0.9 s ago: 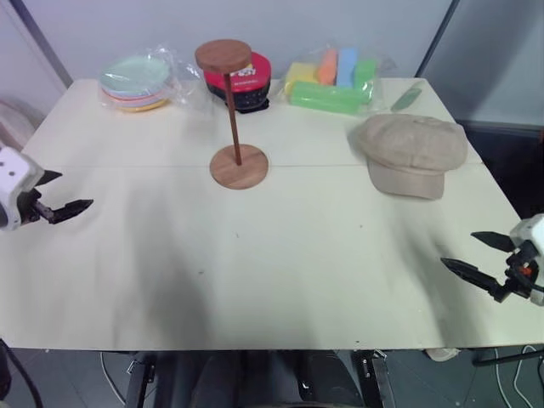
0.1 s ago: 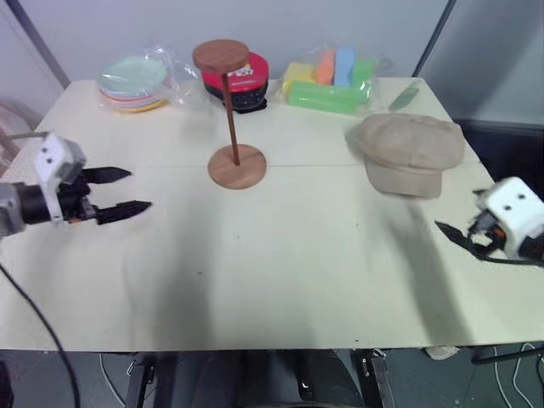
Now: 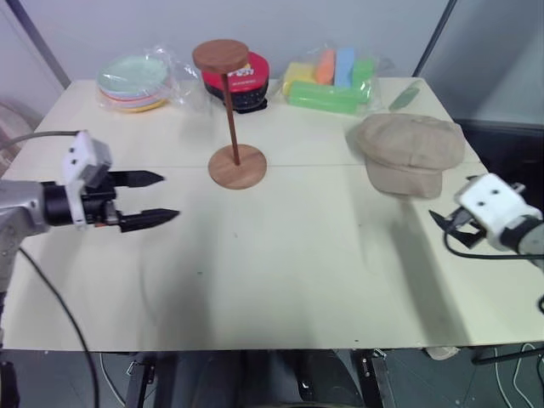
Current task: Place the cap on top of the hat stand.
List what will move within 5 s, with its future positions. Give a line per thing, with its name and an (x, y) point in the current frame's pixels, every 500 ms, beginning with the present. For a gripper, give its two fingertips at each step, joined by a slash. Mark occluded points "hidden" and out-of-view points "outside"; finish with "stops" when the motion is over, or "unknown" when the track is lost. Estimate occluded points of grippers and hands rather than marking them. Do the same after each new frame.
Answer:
beige cap: (410, 153) (410, 153) (403, 148) (362, 31) (250, 20) (209, 70) (213, 78) (218, 85) (212, 86) (222, 85) (221, 76)
left gripper: (165, 178)/(180, 212) (225, 173)/(236, 212) (236, 169)/(248, 208) (181, 140)/(206, 166) (99, 114)/(135, 130) (80, 109)/(120, 125) (118, 118)/(155, 142) (165, 123)/(199, 161) (217, 119)/(226, 167) (253, 112)/(249, 148) (238, 104)/(231, 122)
right gripper: (466, 178)/(428, 210) (423, 162)/(399, 194) (404, 166)/(396, 180) (381, 46)/(376, 58) (284, 41)/(282, 53) (245, 98)/(245, 114) (254, 127)/(250, 153) (283, 139)/(272, 176) (367, 110)/(351, 147) (385, 93)/(371, 122) (382, 101)/(366, 129)

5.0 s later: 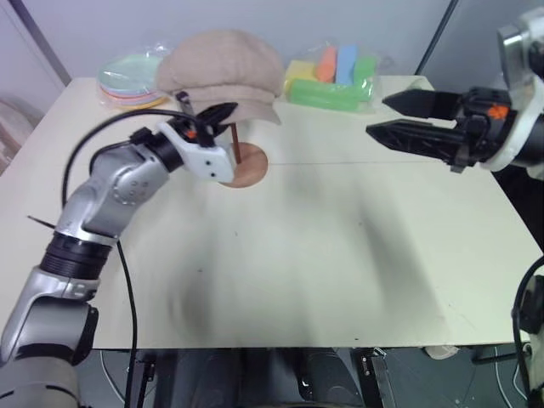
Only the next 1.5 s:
beige cap: (221, 76) (198, 68) (211, 81) (220, 92)
left gripper: (238, 104)/(231, 122) (187, 100)/(179, 117) (186, 113)/(191, 145) (172, 138)/(189, 180)
right gripper: (382, 101)/(366, 129) (388, 113)/(369, 138) (390, 117)/(370, 141) (390, 124)/(371, 146)

